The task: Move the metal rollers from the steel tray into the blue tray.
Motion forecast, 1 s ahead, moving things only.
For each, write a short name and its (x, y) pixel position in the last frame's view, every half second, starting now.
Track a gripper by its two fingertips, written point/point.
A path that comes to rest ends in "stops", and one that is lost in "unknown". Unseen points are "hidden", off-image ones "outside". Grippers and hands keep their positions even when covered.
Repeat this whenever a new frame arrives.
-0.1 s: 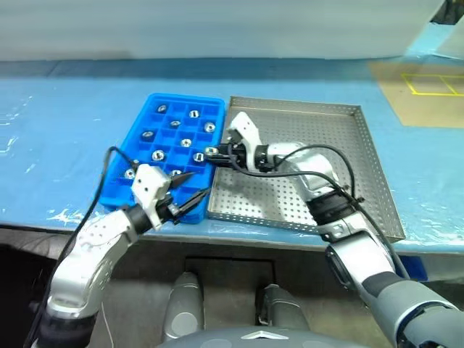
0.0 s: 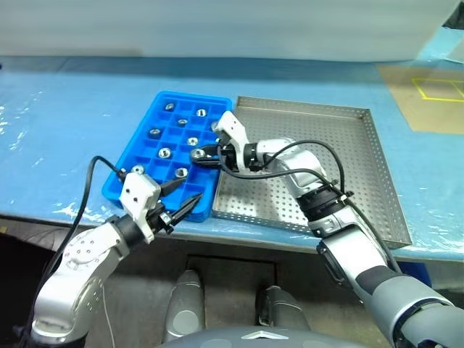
metal roller: (198, 154) (204, 173) (209, 191)
left gripper: (186, 178)/(202, 194) (190, 166)/(205, 181) (193, 154)/(208, 169)
right gripper: (196, 150)/(192, 160) (218, 139)/(210, 151) (241, 127)/(228, 142)

